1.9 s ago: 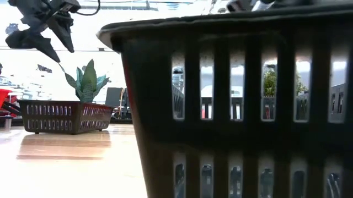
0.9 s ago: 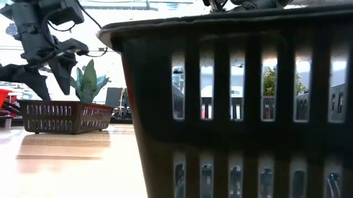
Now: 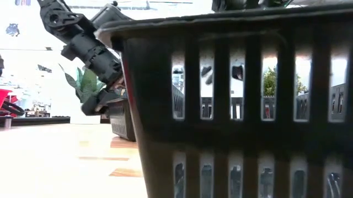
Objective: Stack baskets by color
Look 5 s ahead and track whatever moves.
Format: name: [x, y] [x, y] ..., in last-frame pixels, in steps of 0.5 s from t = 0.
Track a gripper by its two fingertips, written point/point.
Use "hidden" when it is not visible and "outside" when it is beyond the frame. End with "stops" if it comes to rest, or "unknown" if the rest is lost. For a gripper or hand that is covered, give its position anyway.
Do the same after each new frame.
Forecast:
black slotted basket: [153, 118] [165, 116] [176, 114] [188, 110] [205, 106] [249, 96] [306, 85] [314, 92] [323, 100] hidden hidden
black slotted basket: [248, 110] [248, 110] [248, 110] [250, 109] [262, 108] [270, 108] stops
robot's left gripper: [142, 114]/[156, 98] [169, 89]/[179, 72] [169, 58]/[176, 41] [160, 49]/[167, 32] [157, 54]/[164, 37] [157, 52]/[164, 36] [157, 53]/[165, 37] [156, 55]/[164, 39] [156, 56]/[164, 40] [156, 56]/[164, 40] [156, 52]/[164, 36]
robot's right gripper: [200, 77]/[206, 85] [206, 74]/[210, 82] [202, 98]/[208, 103] [195, 116]/[201, 121] [201, 114]/[202, 114] [229, 69]/[229, 69] [278, 67]/[278, 67] [279, 78]/[279, 78] [287, 85]/[285, 86] [290, 94]/[282, 98] [275, 62]/[270, 71]

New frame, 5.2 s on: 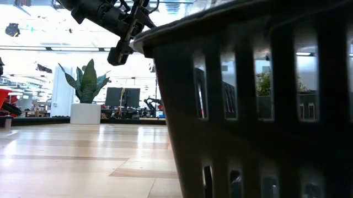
black slotted basket: [270, 108] [270, 108] [270, 108] [270, 108] [270, 108] [268, 105] [265, 102] [265, 102] [265, 102] [279, 84] [303, 65]
robot's left gripper: [156, 53]/[163, 37] [155, 54]/[163, 38] [152, 48]/[159, 29] [147, 26]/[151, 5] [135, 28]/[137, 5] [132, 37]/[135, 16] [133, 41]/[136, 20] [133, 42]/[136, 22] [133, 43]/[137, 23] [132, 45]/[136, 26] [133, 45]/[137, 26]
robot's right gripper: [282, 67]/[278, 75] [288, 106]/[286, 109] [283, 63]/[281, 70] [271, 43]/[268, 54] [283, 78]/[284, 89] [315, 107]/[311, 121] [307, 72]/[305, 92] [300, 89]/[298, 104] [293, 86]/[290, 101] [299, 114]/[296, 121] [269, 90]/[269, 91]

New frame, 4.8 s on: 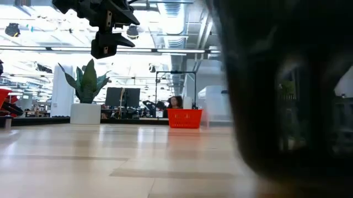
black slotted basket: [323, 120] [323, 120] [322, 120] [321, 121] [320, 121] [320, 121] [316, 120] [316, 120] [316, 120] [316, 120] [299, 118]
black slotted basket: [303, 77] [302, 46] [308, 61] [315, 76] [321, 91] [320, 103] [314, 106] [314, 106] [314, 115] [314, 117] [298, 115]
black slotted basket: [323, 123] [323, 123] [322, 123] [321, 124] [320, 124] [320, 124] [316, 123] [316, 123] [316, 123] [316, 123] [299, 120]
robot's left gripper: [133, 45]/[137, 26] [133, 46]/[137, 27] [136, 51]/[141, 34] [136, 51]/[142, 35] [135, 52]/[141, 37] [134, 54]/[140, 38] [134, 54]/[140, 38] [134, 54]/[140, 39] stops
robot's right gripper: [296, 121]/[296, 122] [262, 42]/[262, 43] [301, 51]/[301, 51] [291, 65]/[291, 65] [285, 75]/[285, 75] [281, 85]/[279, 86] [278, 81]/[267, 87] [280, 69]/[267, 77] [276, 84]/[274, 85] [274, 74]/[273, 75] [318, 87]/[314, 92]

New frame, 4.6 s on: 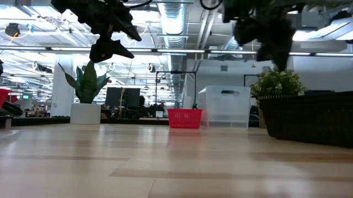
black slotted basket: [316, 120] [295, 117] [274, 113] [236, 110] [146, 108] [126, 115] [126, 115] [128, 115] [141, 115] [150, 115] [150, 115]
black slotted basket: [314, 117] [294, 114] [274, 111] [236, 107] [147, 105] [126, 114] [126, 114] [128, 114] [141, 114] [150, 114] [150, 114]
black slotted basket: [316, 123] [295, 119] [274, 116] [236, 112] [146, 110] [126, 117] [126, 117] [128, 117] [141, 117] [150, 117] [150, 117]
robot's left gripper: [133, 57]/[139, 42] [133, 56]/[138, 41] [133, 52]/[139, 35] [127, 1]/outside [112, 3]/outside [97, 19]/outside [85, 61]/[87, 55] [94, 104]/[94, 104] [110, 117]/[110, 117] [134, 63]/[134, 63] [150, 88]/[150, 88]
robot's right gripper: [285, 71]/[283, 73] [321, 98]/[320, 103] [314, 125]/[316, 127] [225, 104]/[226, 105] [144, 102]/[146, 103] [138, 92]/[147, 97] [197, 16]/[202, 23] outside outside outside outside

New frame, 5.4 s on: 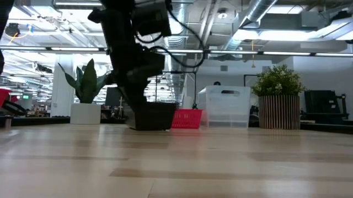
red slotted basket: hidden hidden hidden hidden hidden [194, 31] [186, 70] [189, 91] [187, 89] [186, 91] [189, 97]
robot's left gripper: [140, 113]/[140, 113] [128, 86]/[128, 86] [138, 11]/[138, 11] [131, 2]/[131, 2] [117, 5]/[117, 5] outside [110, 3]/[110, 3] [111, 6]/[111, 6] stops
robot's right gripper: outside outside outside outside [322, 78]/[322, 78] [210, 34]/[210, 35] [193, 64]/[193, 64] [190, 82]/[190, 82] [187, 81]/[187, 81] [188, 87]/[188, 87] [190, 91]/[189, 91]

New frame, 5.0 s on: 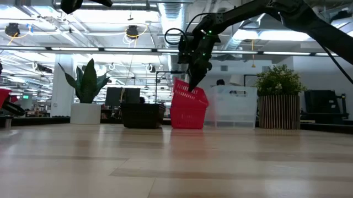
red slotted basket: [189, 97] [186, 116] stops
red slotted basket: [1, 99] [1, 99] [1, 99] [2, 102] [2, 104] [64, 73] [142, 35] [146, 47] [153, 44] [159, 41] [162, 40]
robot's left gripper: [111, 6]/[111, 6] [111, 5]/[111, 5] [58, 30]/[58, 30] outside outside [18, 102]/[18, 102] [122, 57]/[122, 57] [130, 55]/[130, 55] [137, 53]/[137, 53] [144, 51]/[144, 51] [144, 50]/[144, 50]
robot's right gripper: [190, 91]/[189, 91] [193, 92]/[192, 92] [194, 25]/[193, 31] [197, 7]/[196, 16] [197, 3]/[196, 12] [208, 8]/[208, 17] [196, 16]/[199, 24] [177, 17]/[184, 27] [169, 26]/[177, 35] [174, 37]/[181, 45] [174, 24]/[181, 32]

